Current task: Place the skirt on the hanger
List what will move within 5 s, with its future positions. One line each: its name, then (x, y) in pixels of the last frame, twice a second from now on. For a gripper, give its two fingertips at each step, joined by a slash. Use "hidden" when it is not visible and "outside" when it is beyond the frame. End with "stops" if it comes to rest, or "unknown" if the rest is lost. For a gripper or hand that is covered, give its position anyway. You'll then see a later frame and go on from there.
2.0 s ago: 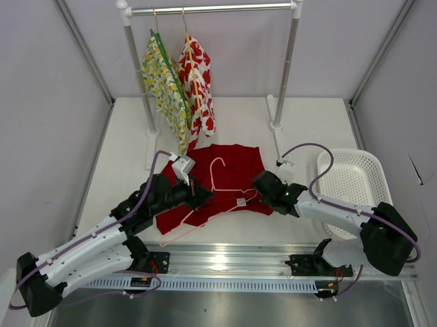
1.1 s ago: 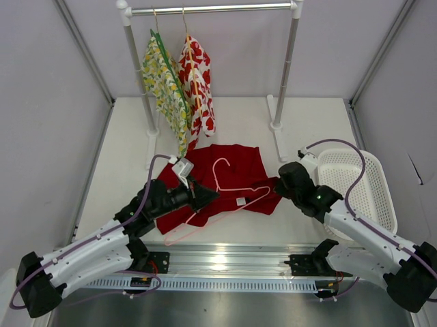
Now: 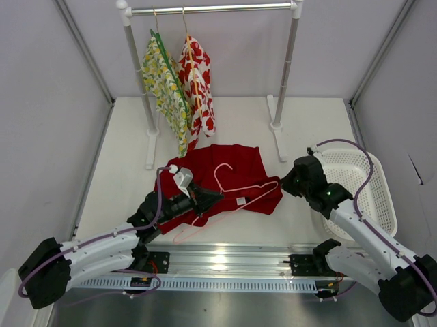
red skirt: (216, 185) (216, 185) (216, 185) (217, 185) (218, 184) (218, 184) (218, 184) (217, 184) (219, 183) (229, 177) (234, 177)
pink wire hanger: (224, 202) (229, 203) (235, 206) (239, 204) (241, 204) (238, 204) (231, 204) (225, 202) (221, 192) (218, 184) (213, 190)
robot's left gripper: (223, 195)/(223, 195) (227, 197)/(227, 197) (237, 202)/(237, 202) (240, 198)/(240, 198) (243, 198)/(243, 198) (239, 197)/(239, 197) (232, 194)/(232, 194) (225, 192)/(225, 192) (217, 176)/(217, 176) (207, 172)/(207, 172) (202, 187)/(202, 187)
robot's right gripper: (280, 181)/(280, 181) (285, 181)/(285, 181) (287, 183)/(287, 183) (286, 189)/(286, 189) (283, 192)/(291, 197) (283, 189)/(291, 193) (281, 188)/(289, 192) (281, 187)/(287, 190) (275, 181)/(275, 181) (253, 162)/(253, 162) (252, 171)/(253, 171)

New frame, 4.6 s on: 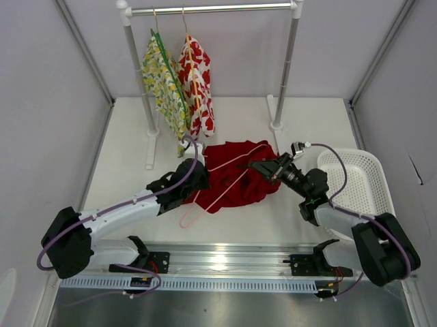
pink wire hanger: (217, 182) (212, 193) (211, 195) (215, 196) (220, 199) (218, 203) (213, 207) (206, 210) (208, 207) (214, 202) (215, 200)
robot's left gripper: (208, 174)/(208, 174) (201, 188)/(201, 188) (202, 189)/(202, 189) (207, 192)/(207, 192) (212, 189)/(212, 189) (209, 191)/(209, 191) (207, 207)/(207, 207) (196, 201)/(196, 201) (197, 192)/(197, 192) (205, 188)/(205, 188) (208, 189)/(208, 189)
robot's right gripper: (249, 163)/(249, 163) (254, 176)/(257, 177) (274, 196)/(288, 204) (279, 191)/(290, 195) (263, 190)/(271, 191) (272, 203)/(280, 204) (274, 206)/(284, 208) (273, 201)/(283, 203) (259, 178)/(271, 181) (260, 183)/(260, 183) (259, 179)/(259, 179)

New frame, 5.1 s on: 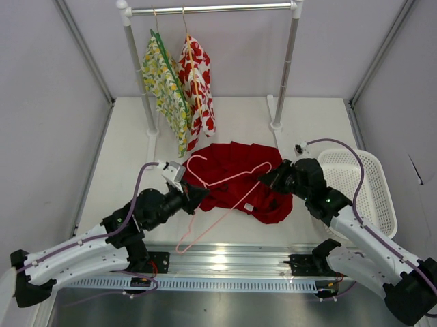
pink wire hanger: (216, 200) (221, 210) (222, 211) (221, 204) (220, 198) (219, 201) (207, 209) (206, 217) stops
robot's left gripper: (208, 189)/(208, 189) (211, 182)/(213, 183) (209, 180)/(214, 183) (213, 183)/(220, 189) (217, 183)/(222, 188) (221, 183)/(221, 183) (214, 192)/(214, 192) (213, 201)/(213, 201) stops
robot's right gripper: (259, 179)/(259, 179) (258, 184)/(258, 184) (259, 188)/(259, 188) (262, 179)/(262, 179) (262, 177)/(262, 177) (260, 180)/(260, 180) (269, 188)/(275, 191) (268, 203)/(274, 205) (268, 207)/(274, 210) (272, 206)/(281, 209) (267, 205)/(275, 208)

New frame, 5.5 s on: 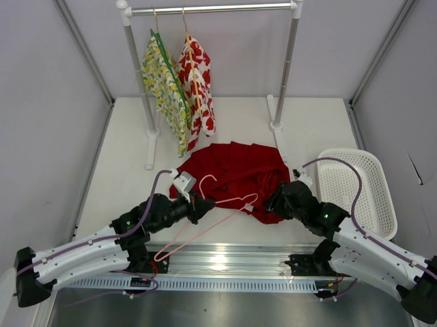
pink wire hanger: (206, 219) (206, 219) (207, 219) (208, 219) (209, 218) (211, 217) (215, 217) (217, 218) (216, 215) (218, 217) (218, 219)
robot's left gripper: (214, 202)/(214, 202) (215, 202)/(215, 202) (215, 203)/(215, 203) (215, 203)/(215, 203) (216, 201)/(217, 201) (218, 202)/(218, 202) (222, 203)/(222, 203) (224, 204)/(224, 204) (222, 200)/(222, 201) (225, 204)/(225, 204) (226, 206)/(226, 206)
robot's right gripper: (264, 203)/(271, 206) (265, 205)/(272, 208) (263, 204)/(269, 207) (264, 205)/(266, 206) (266, 204)/(268, 204) (268, 196)/(268, 196) (273, 195)/(273, 195) (273, 192)/(273, 192) (274, 189)/(274, 189) (274, 189)/(274, 189) (275, 192)/(277, 194)

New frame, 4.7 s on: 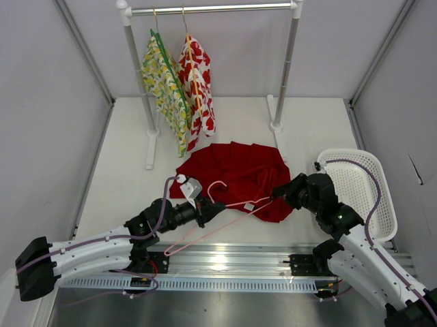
robot's right gripper: (274, 189)/(275, 190) (276, 195)/(278, 197) (278, 198)/(281, 200) (280, 202)/(285, 204) (282, 202)/(286, 204) (274, 209)/(278, 210) (270, 211)/(275, 211) (269, 208)/(274, 208) (270, 209)/(271, 209) (271, 203)/(271, 203) (274, 199)/(274, 199)

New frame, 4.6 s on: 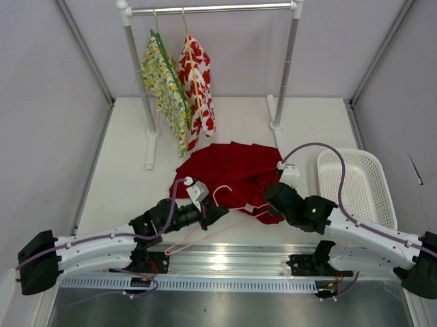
pink wire hanger: (221, 222) (221, 220) (220, 217) (219, 215) (217, 221) (218, 223) (220, 220) (222, 219) (224, 217) (227, 214) (229, 213)
robot's left gripper: (228, 209)/(228, 209) (228, 208)/(228, 208) (228, 205)/(228, 205) (226, 202)/(226, 202) (224, 208)/(224, 208) (226, 210)/(226, 210) (228, 208)/(228, 208) (230, 207)/(230, 207) (231, 204)/(231, 204) (234, 202)/(234, 202) (234, 198)/(235, 198)
robot's right gripper: (272, 202)/(272, 202) (274, 199)/(274, 199) (274, 197)/(274, 197) (276, 194)/(276, 194) (277, 192)/(277, 192) stops

